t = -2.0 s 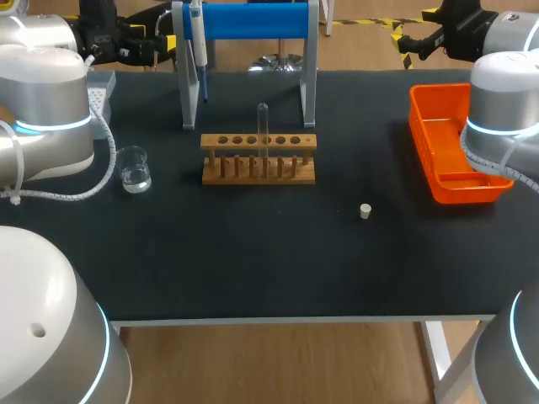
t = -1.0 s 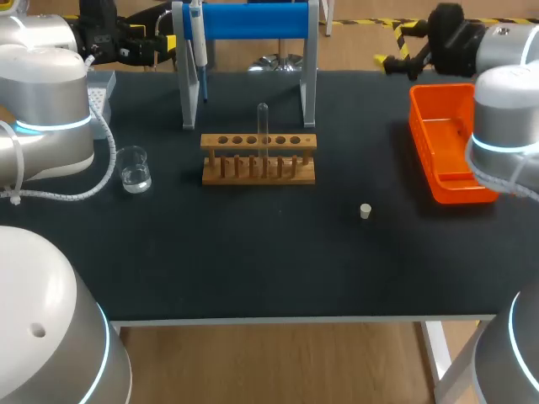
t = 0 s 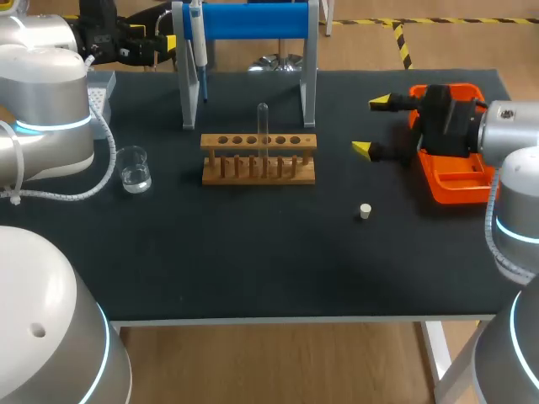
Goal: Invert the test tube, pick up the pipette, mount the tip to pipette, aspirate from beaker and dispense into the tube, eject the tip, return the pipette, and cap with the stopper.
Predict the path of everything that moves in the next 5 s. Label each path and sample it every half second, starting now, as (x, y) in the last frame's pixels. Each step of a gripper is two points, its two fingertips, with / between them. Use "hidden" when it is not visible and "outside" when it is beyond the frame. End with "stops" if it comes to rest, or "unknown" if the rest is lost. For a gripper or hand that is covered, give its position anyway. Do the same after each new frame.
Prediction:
robot's left gripper: (146, 30)/(173, 38) (148, 30)/(176, 40) (180, 67)/(205, 89) (193, 104)/(219, 128) stops
robot's right gripper: (351, 143)/(366, 107) (351, 144)/(366, 108) (351, 144)/(366, 108) (351, 144)/(366, 108) (348, 145)/(362, 108) (325, 133)/(329, 95) (298, 124)/(296, 91) (280, 125)/(275, 98) (268, 125)/(263, 101) (259, 130)/(255, 108) (254, 129)/(251, 111)

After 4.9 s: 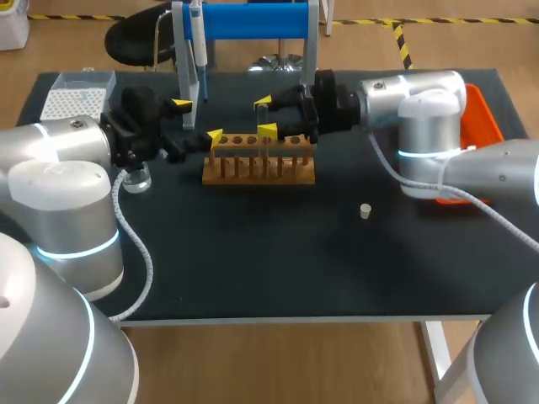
clear glass test tube: (263, 139) (263, 139) (263, 136) (263, 132) (264, 126) (268, 123) (272, 119) (276, 117) (286, 121) (293, 123) (289, 120)
robot's right gripper: (255, 129)/(251, 110) (252, 126)/(251, 115) (251, 122)/(250, 116) (251, 115)/(251, 109) (253, 108)/(253, 102) (253, 102)/(252, 96) (255, 93)/(255, 86) (268, 96)/(268, 89) (279, 102)/(279, 95) (281, 97)/(282, 92) (275, 90)/(276, 90)

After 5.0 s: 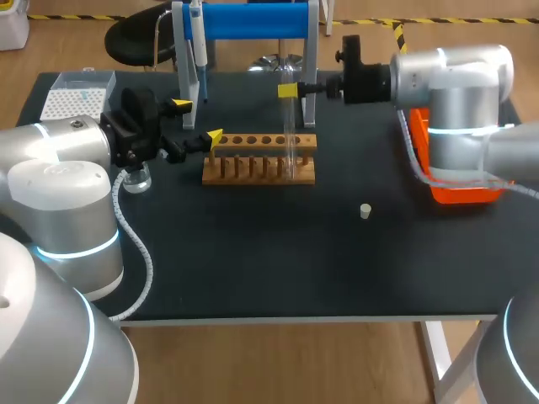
clear glass test tube: (289, 120) (294, 120) (299, 117) stops
robot's left gripper: (194, 106)/(220, 131) (194, 106)/(220, 131) (194, 106)/(220, 131) (194, 106)/(220, 131) (194, 106)/(220, 131) (196, 98)/(222, 126) (203, 88)/(226, 129) (199, 90)/(218, 135) (225, 96)/(231, 138) (258, 103)/(258, 139) (284, 108)/(282, 143)

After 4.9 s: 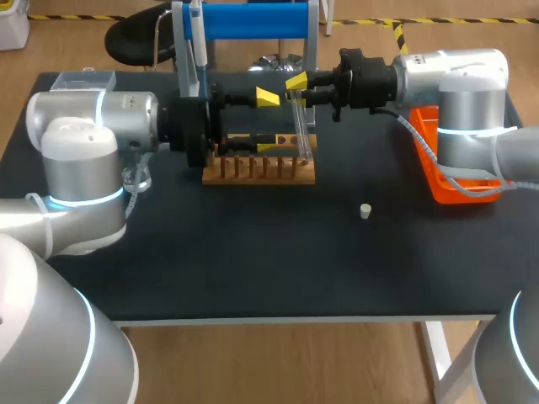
robot's left gripper: (279, 105)/(277, 140) (299, 114)/(297, 149) (310, 117)/(307, 152) (314, 123)/(311, 150) (316, 128)/(314, 147) (317, 130)/(316, 144) stops
robot's right gripper: (283, 87)/(283, 95) (283, 87)/(283, 95) (283, 87)/(283, 95) (283, 87)/(283, 95) (283, 87)/(283, 95) (283, 87)/(283, 95) (283, 85)/(283, 95) (284, 73)/(283, 107) (314, 93)/(316, 112) (318, 106)/(327, 104) (325, 137)/(337, 114)

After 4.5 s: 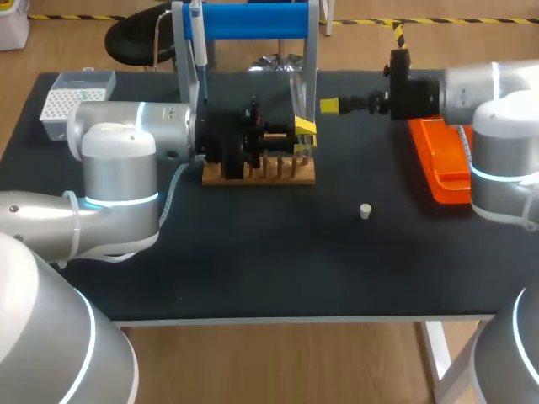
clear glass test tube: (301, 117) (301, 117) (301, 117) (301, 117) (298, 112) (293, 104) (287, 98) (277, 86) stops
robot's left gripper: (317, 134)/(316, 141) (316, 134)/(316, 141) (316, 134)/(316, 141) (316, 134)/(316, 141) (316, 134)/(316, 141) (305, 102)/(305, 112) (301, 92)/(301, 103) (289, 56)/(289, 64) (290, 60)/(291, 67) stops
robot's right gripper: (318, 106)/(327, 104) (325, 137)/(337, 114) (306, 158)/(320, 123) (302, 152)/(319, 123) (300, 154)/(316, 125) (300, 154)/(316, 125) (300, 154)/(316, 125) (300, 154)/(316, 125) (300, 154)/(316, 125) (300, 154)/(316, 125) (296, 156)/(313, 128)

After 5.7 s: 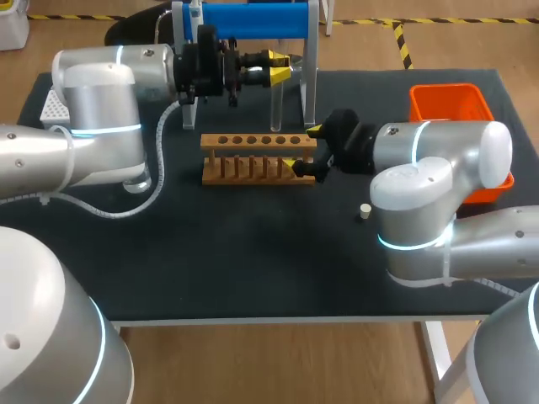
clear glass test tube: (277, 90) (277, 90) (277, 90) (274, 91) (271, 91) (269, 93) (267, 96) (266, 98) (265, 100) stops
robot's left gripper: (290, 61)/(291, 68) (290, 61)/(291, 68) (290, 61)/(291, 68) (288, 61)/(289, 68) (284, 61)/(285, 68) (278, 65)/(280, 71) (276, 67)/(278, 74) (275, 71)/(277, 78) (274, 73)/(276, 80) (273, 76)/(275, 82) (274, 79)/(276, 85)

